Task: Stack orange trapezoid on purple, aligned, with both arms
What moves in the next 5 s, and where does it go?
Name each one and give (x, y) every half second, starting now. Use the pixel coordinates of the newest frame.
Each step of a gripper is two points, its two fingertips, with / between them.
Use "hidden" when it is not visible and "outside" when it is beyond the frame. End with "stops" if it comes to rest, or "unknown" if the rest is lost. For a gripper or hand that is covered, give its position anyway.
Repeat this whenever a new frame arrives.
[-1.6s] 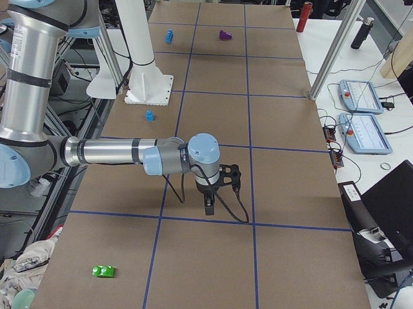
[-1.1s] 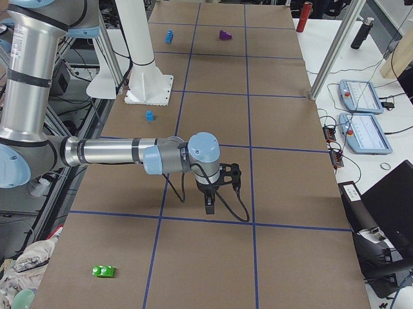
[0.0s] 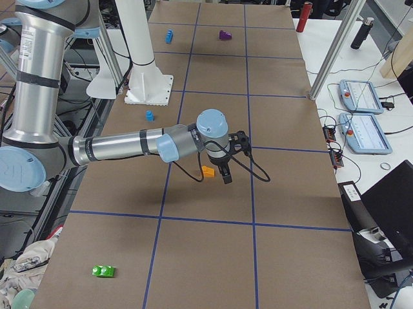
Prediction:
purple trapezoid block: (225, 35) (225, 35) (225, 35) (225, 35) (225, 35) (227, 39) (229, 42) (230, 49) (222, 70) (220, 82) (218, 89)
robot's left gripper: outside/(227, 2) (228, 12)/(226, 17) (227, 23)/(226, 29) (225, 29)/(225, 34) (224, 32)/(224, 38) (224, 36)/(224, 38) (227, 37)/(226, 39) (229, 48)/(228, 50) (221, 67)/(221, 70) (218, 85)/(217, 88) (217, 88)/(216, 92)

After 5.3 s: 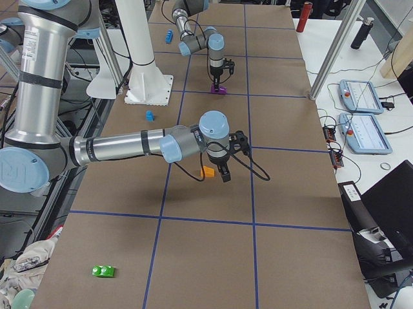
orange trapezoid block: (207, 172) (207, 172) (207, 172) (207, 172) (207, 172) (207, 172) (207, 172) (209, 160) (214, 135) (219, 111) (219, 99)
robot's left gripper: (216, 89)/(216, 92) (215, 89)/(215, 93) (216, 83)/(214, 92) (216, 64)/(214, 72) (222, 38)/(217, 45) (226, 29)/(220, 35) (226, 29)/(220, 35) (226, 29)/(220, 35) (223, 26)/(218, 33) (224, 15)/(219, 21) (228, 5)/(222, 11)
robot's right gripper: (218, 158)/(225, 177) (218, 159)/(225, 178) (218, 158)/(224, 178) (217, 150)/(220, 168) (215, 152)/(216, 168) (211, 161)/(211, 177) (206, 166)/(206, 177) (204, 166)/(205, 172) (214, 143)/(214, 149) (219, 109)/(219, 113) (216, 88)/(215, 92)

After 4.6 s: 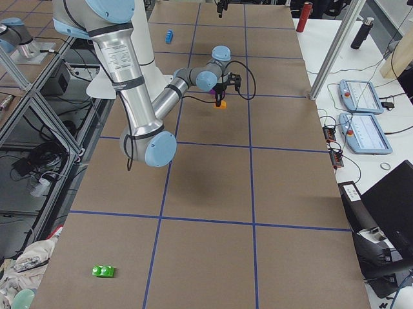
orange trapezoid block: (221, 104) (219, 97) (217, 90) (216, 83) stops
robot's left gripper: (226, 12)/(220, 18) (228, 4)/(222, 9) stops
robot's right gripper: (218, 101)/(218, 106) (215, 85)/(215, 89) (213, 80)/(212, 83) (213, 81)/(213, 84) (214, 82)/(214, 85) (215, 82)/(214, 85) (214, 82)/(214, 86) (214, 83)/(213, 86) (213, 84)/(212, 88) (212, 85)/(212, 88) (213, 81)/(213, 90)

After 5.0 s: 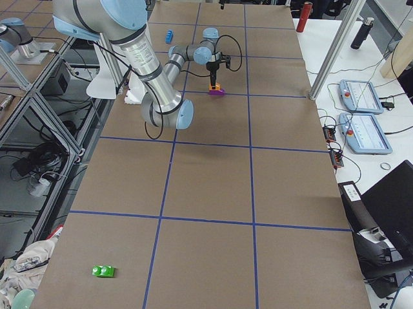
robot's left gripper: (227, 5)/(222, 10) (228, 3)/(223, 9) outside outside outside outside outside stops
robot's right gripper: (213, 81)/(213, 89) (222, 77)/(222, 87) (234, 85)/(236, 96) (246, 118)/(252, 132) (241, 160)/(248, 178) (219, 189)/(225, 210) (210, 194)/(214, 217) stops

